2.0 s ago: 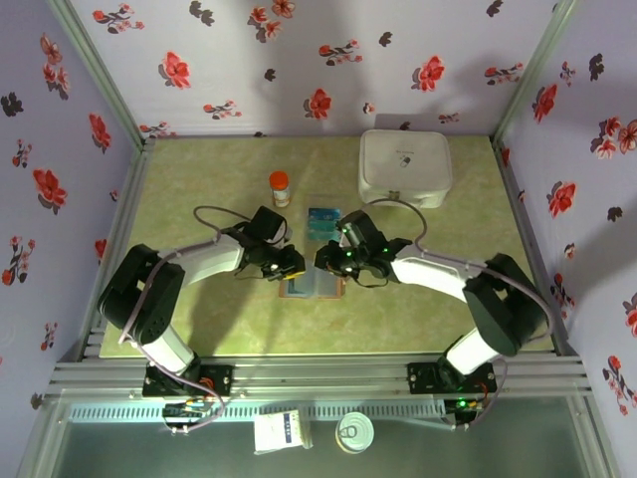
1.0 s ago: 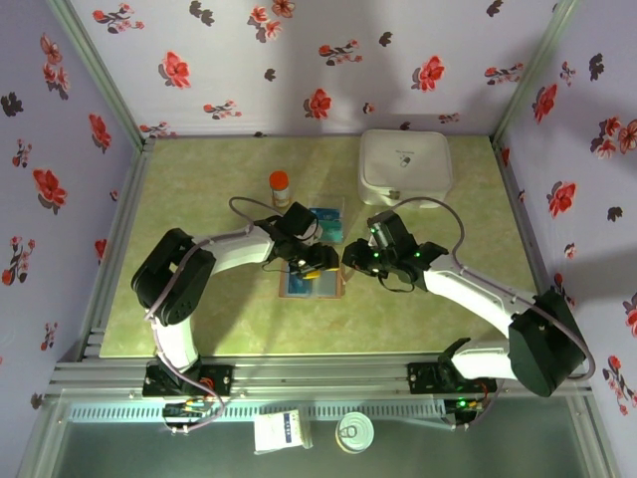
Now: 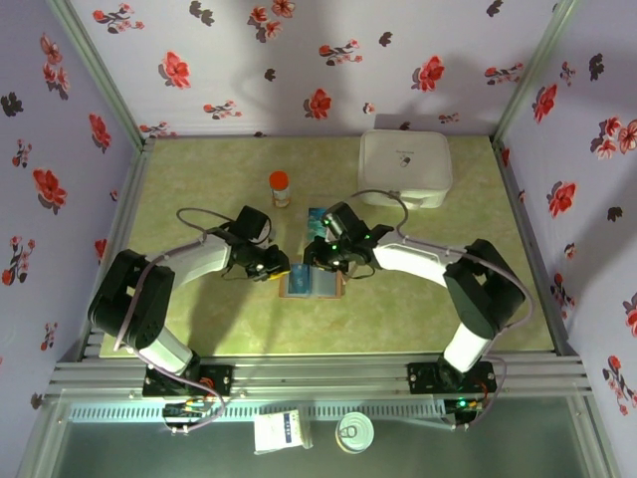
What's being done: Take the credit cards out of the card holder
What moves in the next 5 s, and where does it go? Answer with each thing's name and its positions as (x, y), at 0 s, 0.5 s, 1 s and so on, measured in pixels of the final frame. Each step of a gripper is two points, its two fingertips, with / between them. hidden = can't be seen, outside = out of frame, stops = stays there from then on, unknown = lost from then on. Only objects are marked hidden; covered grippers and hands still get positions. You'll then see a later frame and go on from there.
blue credit card: (299, 279) (300, 279) (301, 279) (304, 279) (306, 279) (306, 279) (306, 279) (308, 278) (313, 275) (322, 276) (328, 261)
robot's left gripper: (282, 270)/(288, 268) (286, 275)/(288, 274) (287, 274)/(288, 274) (287, 274)/(288, 274) (289, 271)/(290, 271) (295, 273)/(295, 273) (294, 274)/(294, 274) (294, 274)/(294, 274) (294, 274)/(294, 274) (295, 272)/(295, 272) (295, 267)/(296, 267)
robot's right gripper: (304, 260)/(310, 262) (300, 268)/(306, 270) (301, 272)/(308, 274) (306, 272)/(313, 274) (309, 271)/(316, 273) (310, 273)/(317, 275) (309, 276)/(315, 278) (309, 273)/(312, 275) (316, 270)/(317, 271) (328, 270)/(329, 270) (329, 252)/(329, 252)

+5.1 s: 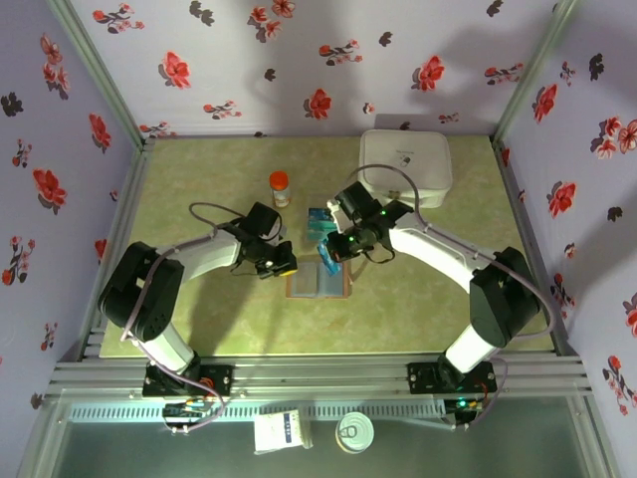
blue credit card: (328, 257) (332, 227) (330, 214) (327, 208) stops
robot's left gripper: (295, 267)/(295, 267) (289, 274)/(289, 274) (285, 275)/(285, 275) stops
robot's right gripper: (330, 251)/(330, 251) (332, 224)/(332, 223) (331, 202)/(331, 202) (326, 205)/(327, 203) (326, 204)/(329, 198) (324, 201)/(327, 200) (305, 249)/(311, 248) (302, 267)/(310, 267) (294, 271)/(301, 272) (297, 276)/(304, 277) (301, 278)/(308, 279)

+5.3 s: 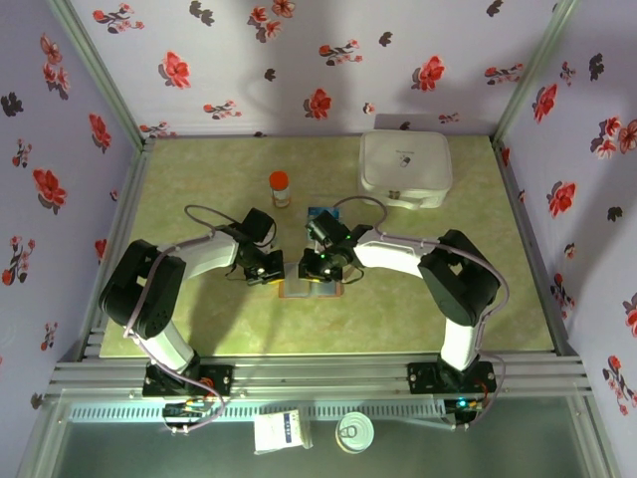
robot's left gripper: (281, 276)/(281, 276) (280, 276)/(280, 276) (280, 276)/(280, 276) (272, 269)/(275, 268) (287, 271)/(296, 267) (296, 268)/(301, 266) (319, 260)/(331, 255) (325, 268)/(338, 265) (287, 254)/(297, 251) (284, 271)/(288, 269) (287, 272)/(289, 271)
robot's right gripper: (300, 276)/(306, 277) (296, 275)/(302, 277) (305, 276)/(311, 277) (307, 275)/(312, 277) (306, 275)/(311, 276) (305, 273)/(310, 274) (341, 245)/(348, 247) (352, 250)/(359, 253) (314, 255)/(321, 257) (296, 266)/(303, 267) (299, 270)/(305, 272)

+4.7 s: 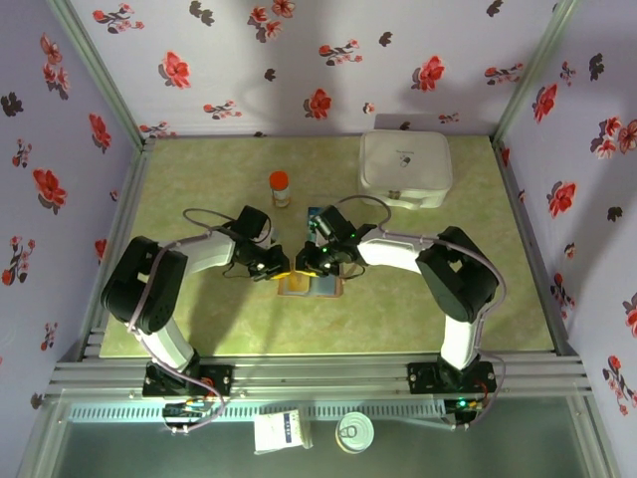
yellow credit card: (299, 277) (301, 277) (306, 277) (306, 277) (306, 277) (305, 277) (308, 277) (319, 278) (318, 277) (319, 272) (323, 251)
robot's right gripper: (296, 268)/(302, 270) (302, 273)/(308, 275) (308, 273)/(314, 275) (308, 267)/(315, 269) (311, 274)/(317, 275) (308, 274)/(312, 275) (312, 273)/(313, 273) (326, 272)/(326, 272) (322, 273)/(325, 274) (323, 270)/(323, 270) (327, 254)/(328, 254)

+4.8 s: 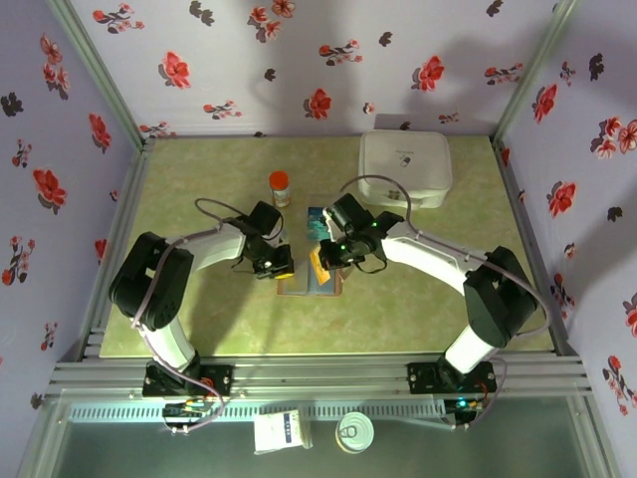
yellow credit card: (320, 265) (329, 229) (327, 195) (326, 192) (324, 201) stops
robot's left gripper: (289, 271)/(291, 271) (280, 266)/(284, 265) (265, 275)/(270, 273) (263, 278)/(268, 277) (263, 279)/(268, 278) (267, 276)/(271, 275) (276, 277)/(277, 276) stops
robot's right gripper: (322, 260)/(323, 260) (333, 228)/(334, 227) (328, 187)/(328, 186) (328, 187)/(329, 187) (329, 189)/(330, 185) (331, 192)/(334, 188) (323, 222)/(328, 222) (303, 255)/(311, 257) (293, 272)/(301, 273) (291, 274)/(299, 276) (297, 276)/(305, 277)

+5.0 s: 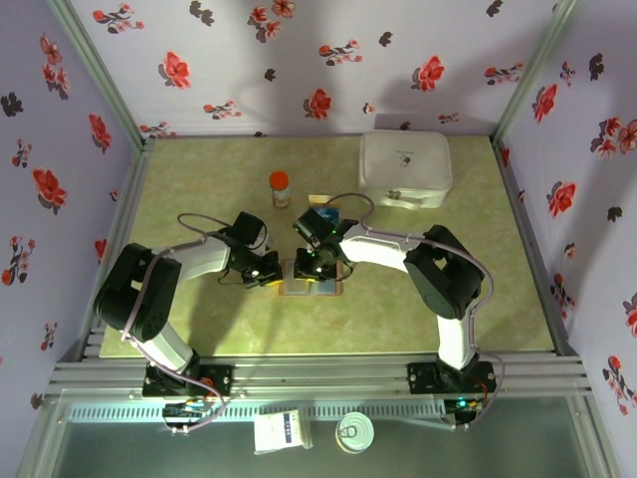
robot's left gripper: (280, 277)/(280, 277) (280, 277)/(280, 277) (277, 273)/(279, 272) (289, 264)/(296, 261) (295, 267)/(301, 264) (299, 268)/(303, 267) (311, 260)/(317, 258) (328, 272)/(340, 268) (326, 270)/(340, 266) (302, 266)/(310, 263) (291, 267)/(297, 264)
robot's right gripper: (297, 276)/(305, 277) (304, 276)/(311, 277) (307, 277)/(313, 278) (308, 277)/(313, 278) (309, 277)/(315, 279) (310, 277)/(316, 278) (326, 253)/(333, 255) (350, 250)/(357, 253) (347, 251)/(353, 254) (325, 258)/(331, 261) (311, 275)/(317, 277)

